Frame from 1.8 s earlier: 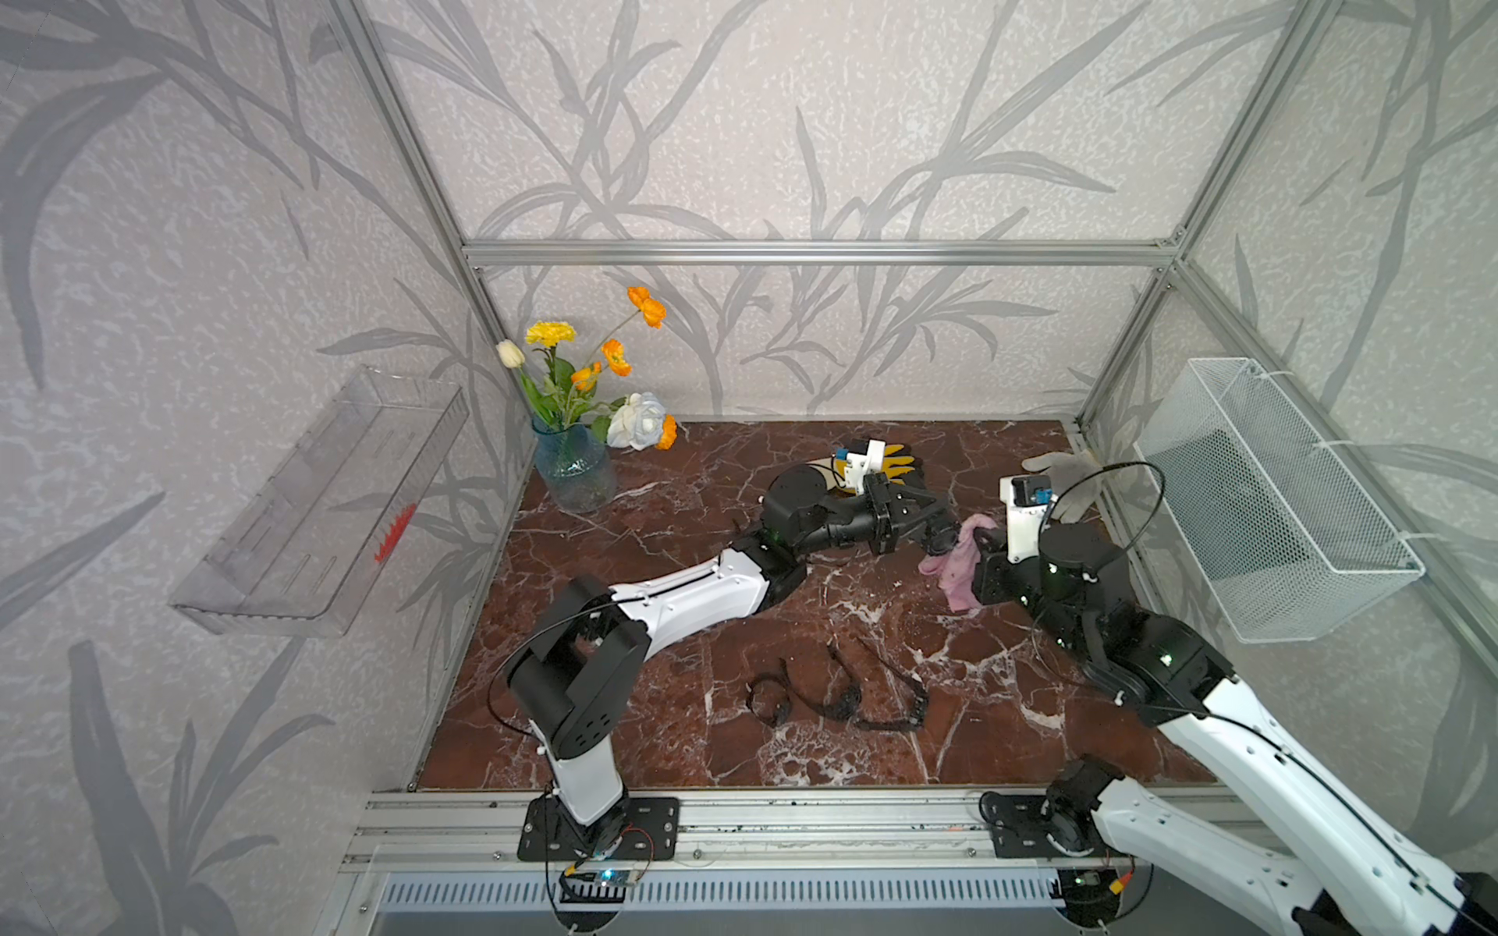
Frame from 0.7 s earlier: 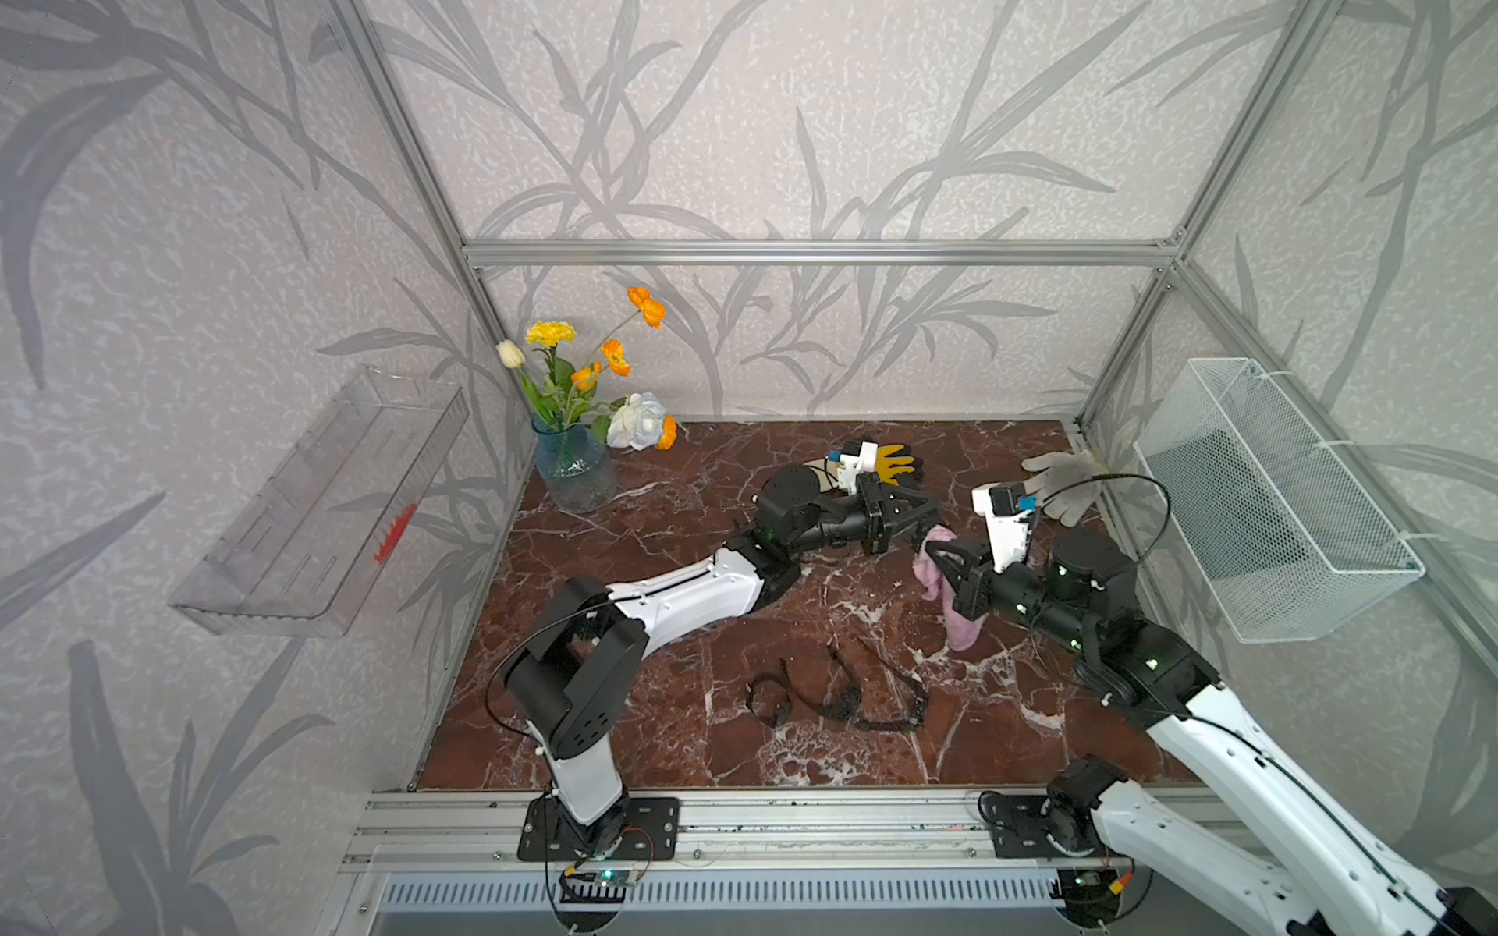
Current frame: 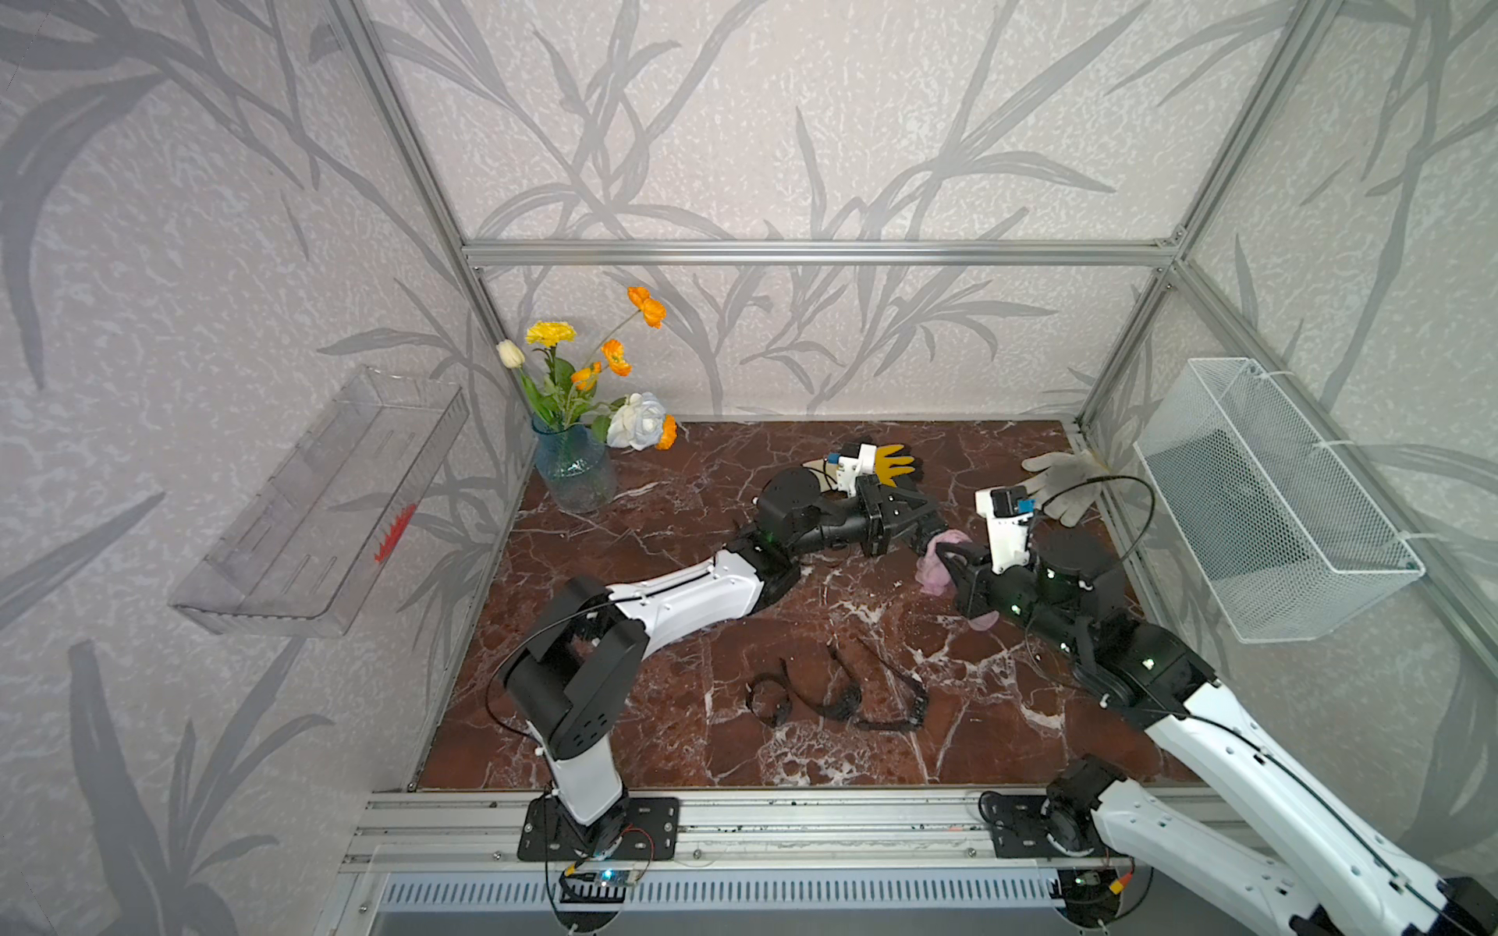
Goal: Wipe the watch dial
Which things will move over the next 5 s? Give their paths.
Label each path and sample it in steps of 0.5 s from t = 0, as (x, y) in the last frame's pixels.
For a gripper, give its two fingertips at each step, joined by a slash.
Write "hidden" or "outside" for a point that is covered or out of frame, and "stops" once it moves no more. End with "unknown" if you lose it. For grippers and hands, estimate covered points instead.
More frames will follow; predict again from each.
pink cloth: (948, 571) (937, 583) (926, 594) (920, 601) (922, 599) (929, 587) (925, 581) (911, 588) stops

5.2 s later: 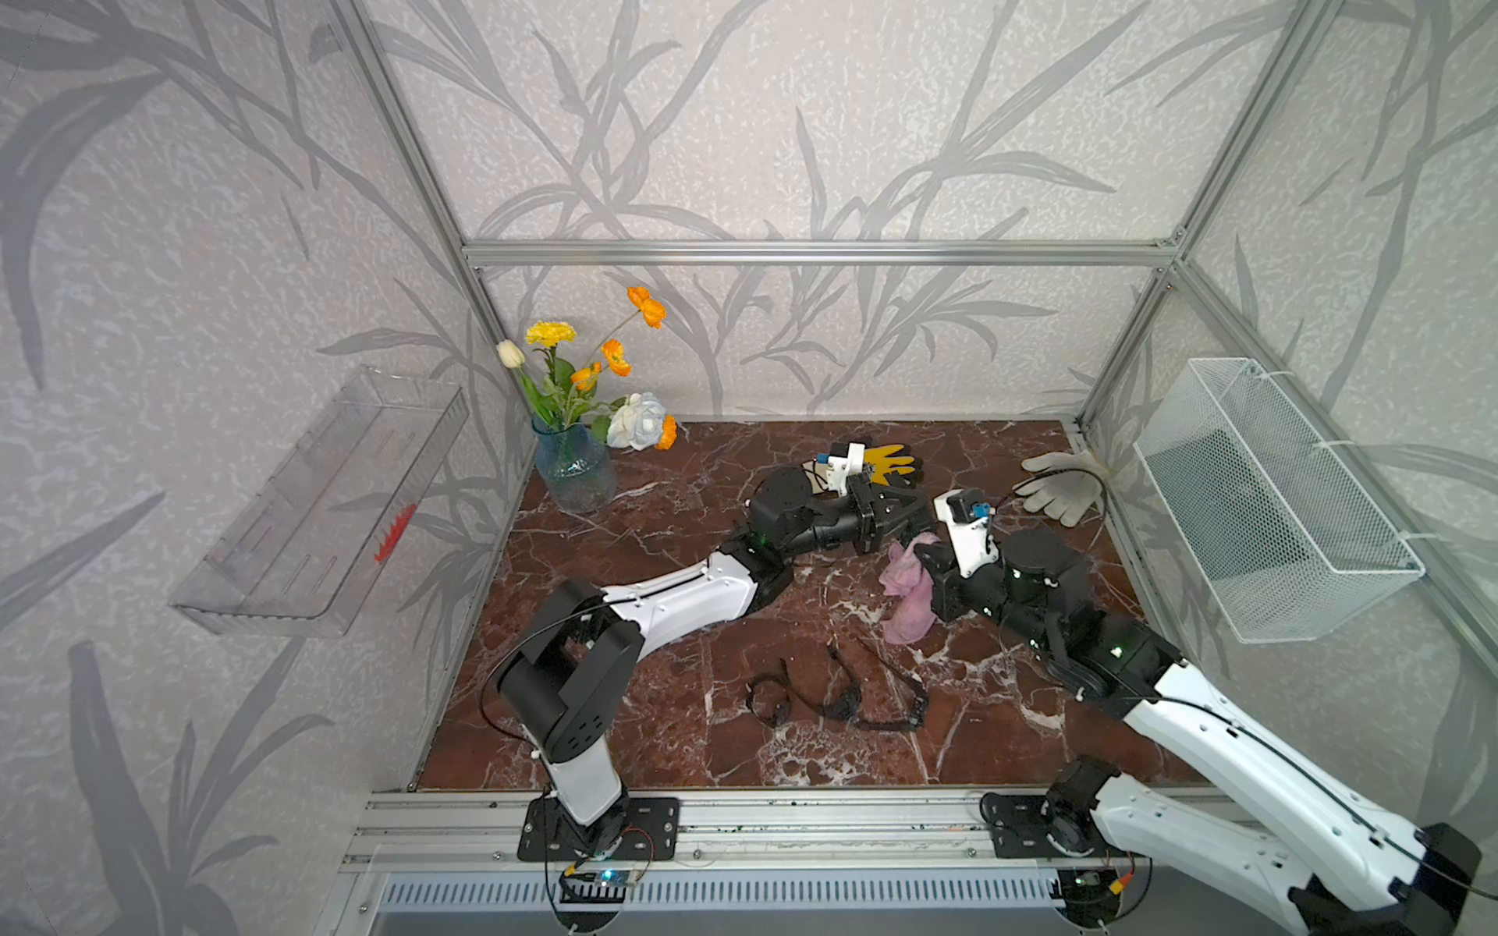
pink cloth: (908, 587) (981, 564) (997, 606) (993, 618) (995, 620) stops
black wristwatch with thin strap: (908, 515) (925, 552) (864, 569) (814, 563) (800, 554) (796, 550) (796, 549) (796, 548) (792, 548) (781, 550) (780, 550)
robot's left gripper: (928, 501)/(928, 500) (934, 521)/(934, 520) (884, 544)/(886, 543) (835, 555)/(836, 555) (824, 545)/(826, 544) (819, 540)/(821, 539) (811, 536)/(830, 529) (820, 504)/(841, 498) (831, 538)/(852, 534) (827, 528)/(849, 522) (823, 515)/(851, 511)
robot's right gripper: (915, 548)/(918, 547) (992, 533)/(994, 533) (1008, 573)/(1011, 573) (1003, 591)/(1005, 592) (1007, 595)/(1009, 596) (1009, 603)/(1012, 604) stops

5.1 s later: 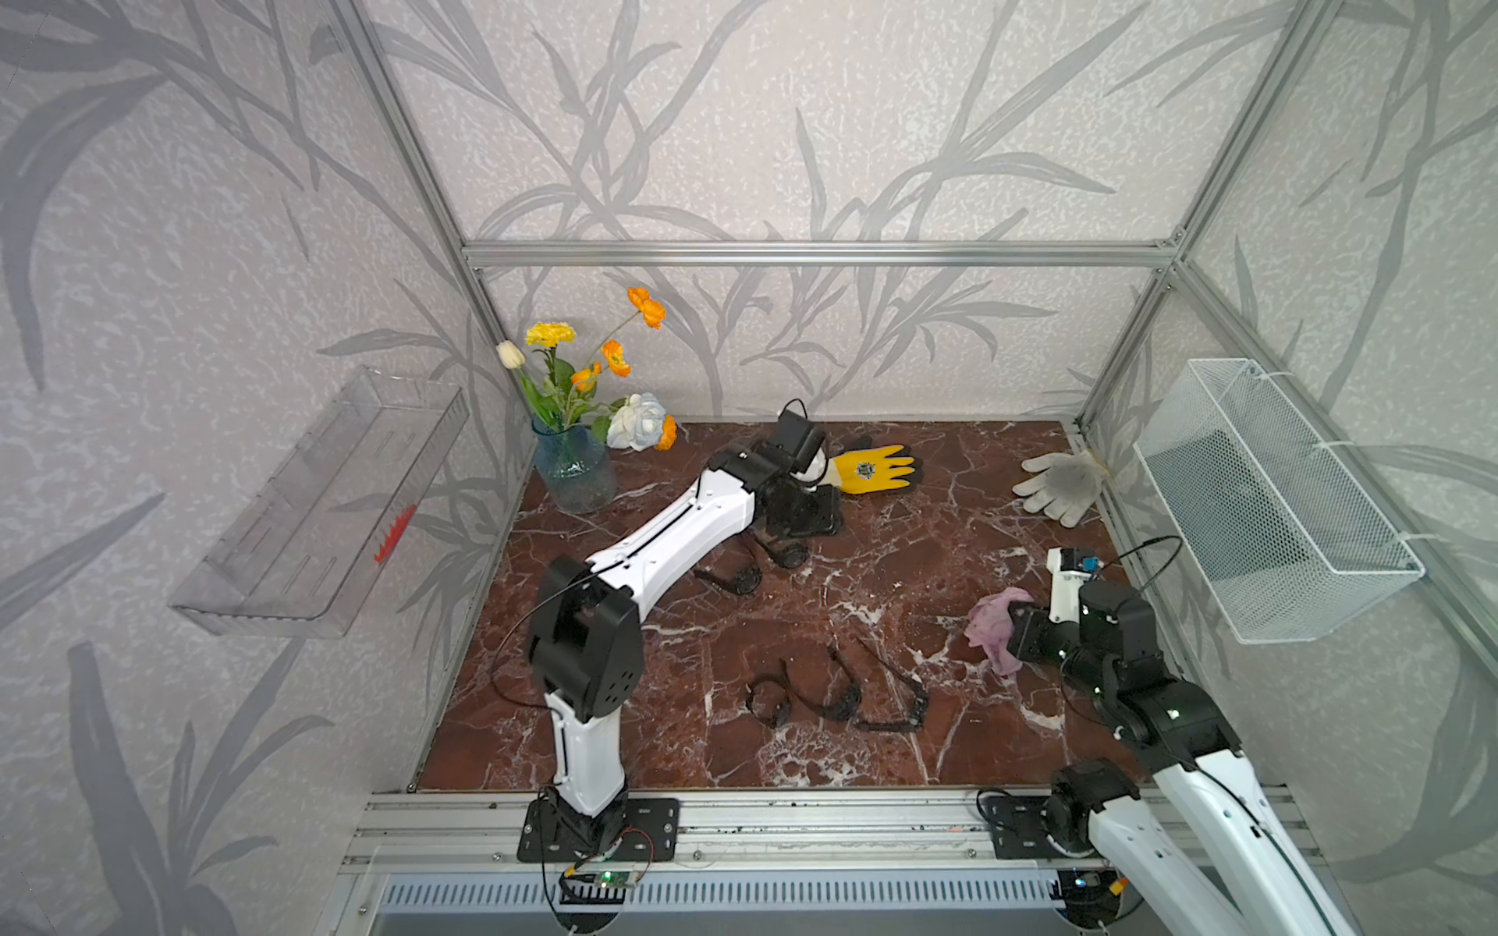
pink cloth: (997, 629) (988, 629) (985, 629) (985, 629) (985, 629) (985, 629) (985, 629) (985, 629) (973, 619) (954, 604) (937, 611)
black wristwatch with large dial: (829, 693) (829, 693) (829, 693) (829, 693) (829, 693) (830, 694) (833, 698) (832, 706) (847, 663) (870, 591) (895, 550)
robot's left gripper: (815, 531)/(844, 528) (771, 676)/(804, 672) (816, 674)/(849, 672) (838, 688)/(870, 687) (839, 697)/(865, 697) (849, 695)/(872, 691) (859, 692)/(871, 689) (859, 692)/(862, 692) (859, 666)/(862, 665) (877, 563)/(879, 562) (913, 519)/(915, 518)
robot's right gripper: (1009, 606)/(1012, 607) (991, 606)/(993, 606) (990, 604)/(992, 604) (992, 605)/(994, 605) (992, 605)/(994, 605) (991, 605)/(994, 606) (991, 606)/(993, 606) (991, 606)/(993, 607) (988, 607)/(991, 607) (982, 570)/(984, 570) (956, 584)/(957, 583)

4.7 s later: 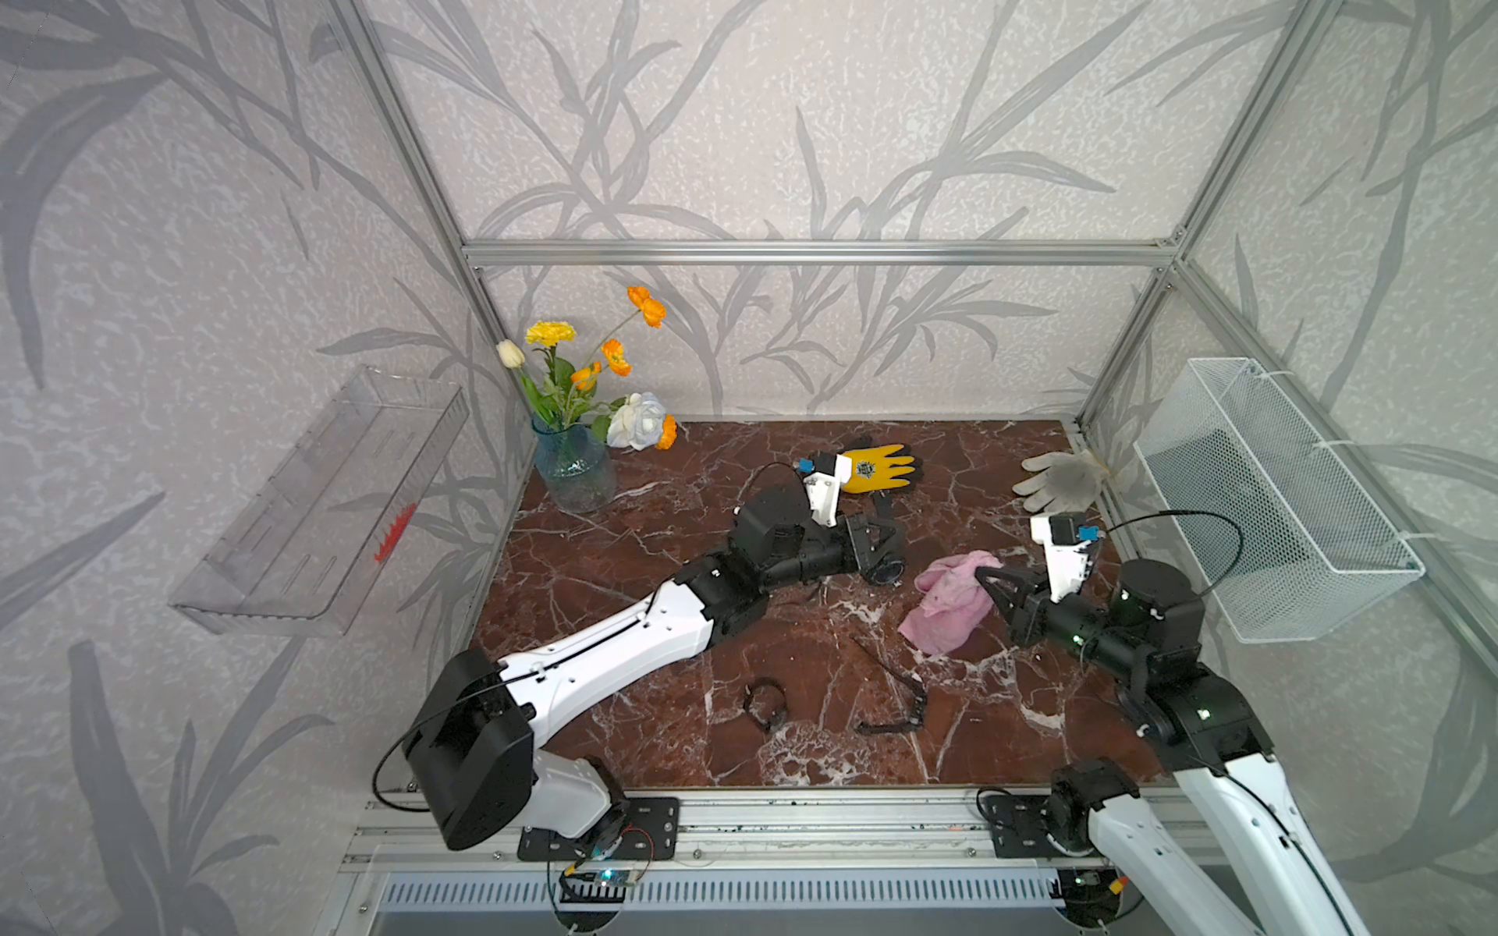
pink cloth: (948, 599) (931, 617) (926, 608) (933, 603) (936, 602) (932, 604) (933, 605) (936, 604) (925, 608) (981, 604) (948, 604)
black wristwatch with large dial: (880, 564) (904, 543) (913, 539) (922, 538) (926, 539) (925, 541) (926, 544) (927, 545) (925, 545) (936, 557) (939, 552)
robot's left gripper: (900, 530)/(902, 529) (915, 507)/(916, 506) (924, 506)/(925, 505) (945, 511)/(947, 509) stops
robot's right gripper: (975, 572)/(977, 571) (948, 586)/(949, 585) (939, 571)/(941, 570) (947, 560)/(949, 559) (938, 561)/(940, 560) (947, 561)/(948, 560) (925, 570)/(926, 569) (942, 567)/(943, 567) (938, 569)/(941, 568) (998, 568)/(1001, 568) (971, 568)/(973, 567)

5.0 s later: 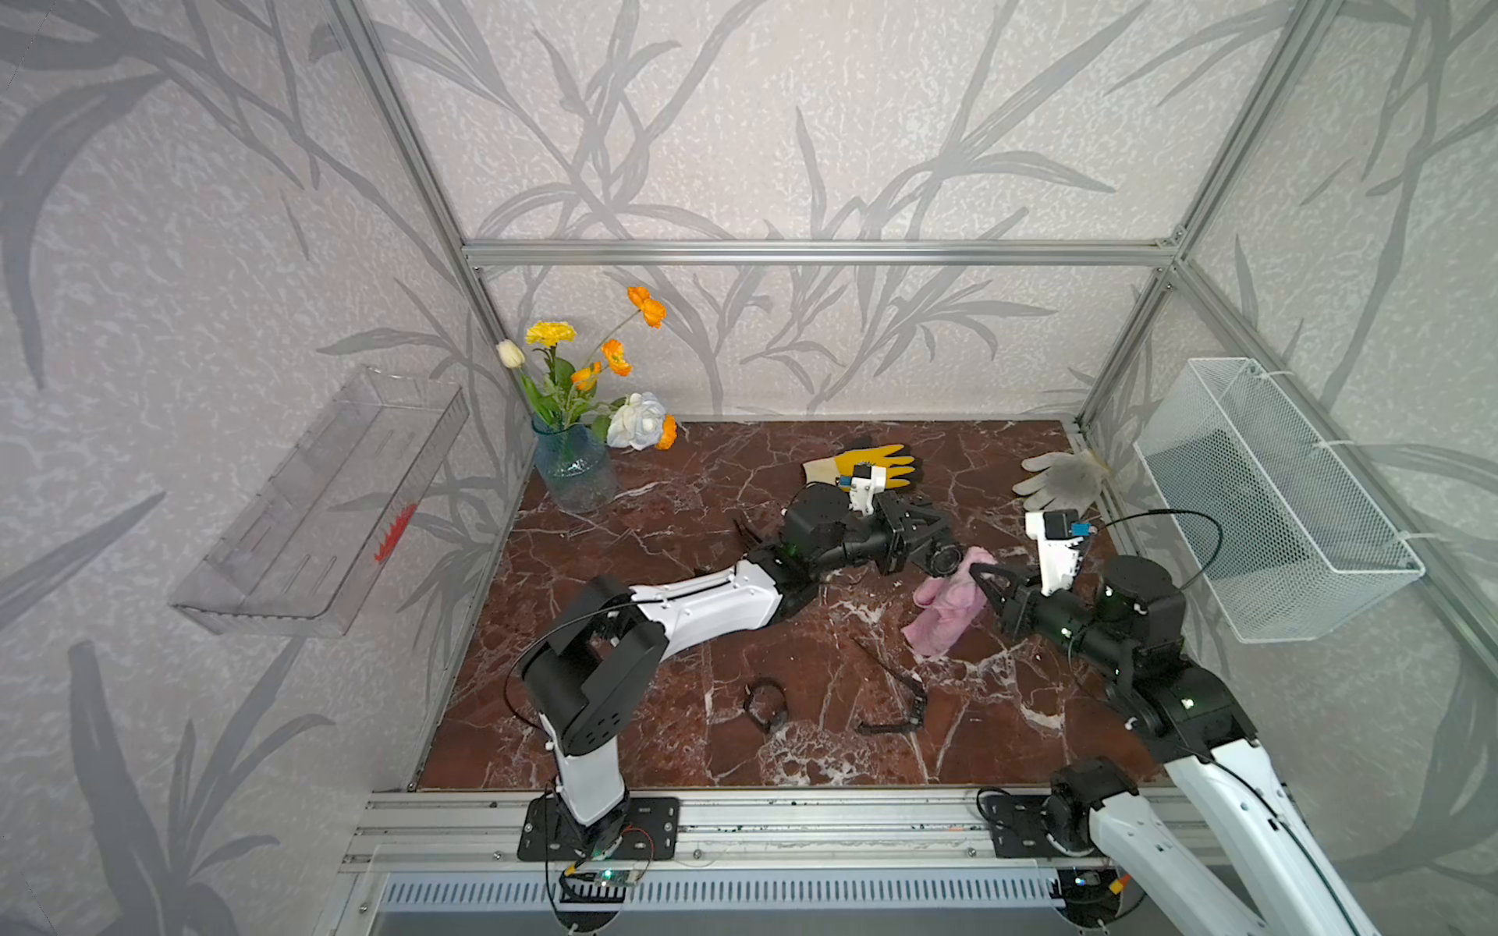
robot's right gripper: (971, 568)/(973, 567) (953, 569)/(954, 569) (946, 569)/(948, 568) (967, 567)/(970, 567) (945, 567)/(947, 567) (946, 564)/(948, 563) (962, 561)/(965, 561) (938, 573)/(940, 572) (957, 561)/(959, 561) (955, 565)/(957, 564) (933, 571)/(934, 570)

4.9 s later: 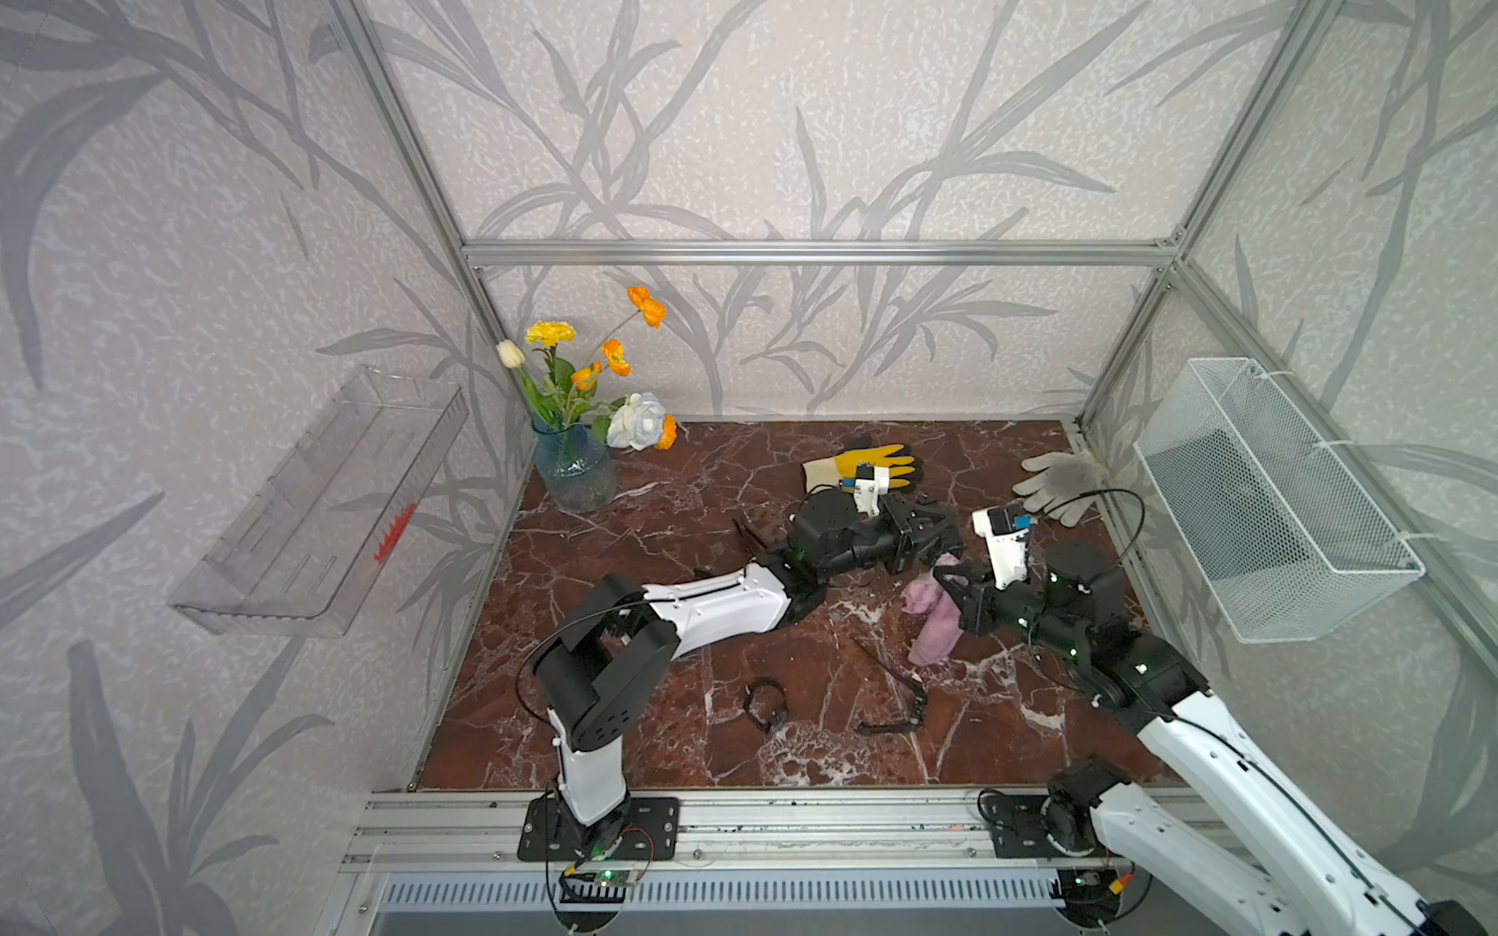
pink cloth: (934, 611) (940, 599) (946, 592) (934, 600) (933, 597) (950, 587) (982, 590) (1003, 606) stops
black wristwatch with large dial: (936, 543) (934, 544) (931, 544) (928, 540) (928, 536) (932, 541) (923, 555) (875, 573) (807, 607) (776, 622) (768, 621)
robot's left gripper: (956, 520)/(956, 518) (954, 515)/(955, 513) (949, 521)/(950, 520) (949, 521)/(949, 520) (948, 510)/(948, 509) (946, 508)/(946, 507) (940, 525)/(941, 523) (894, 534)/(895, 532) (820, 575)/(821, 573) (796, 612)/(798, 612) (786, 612)/(788, 611)
robot's right gripper: (932, 572)/(934, 572) (955, 554)/(957, 554) (955, 561)/(957, 561) (931, 570)/(934, 570) (930, 558)/(932, 558) (957, 542)/(959, 542) (1008, 548)/(1010, 549) (1020, 578)/(1023, 579) (1012, 582)/(1014, 583) stops

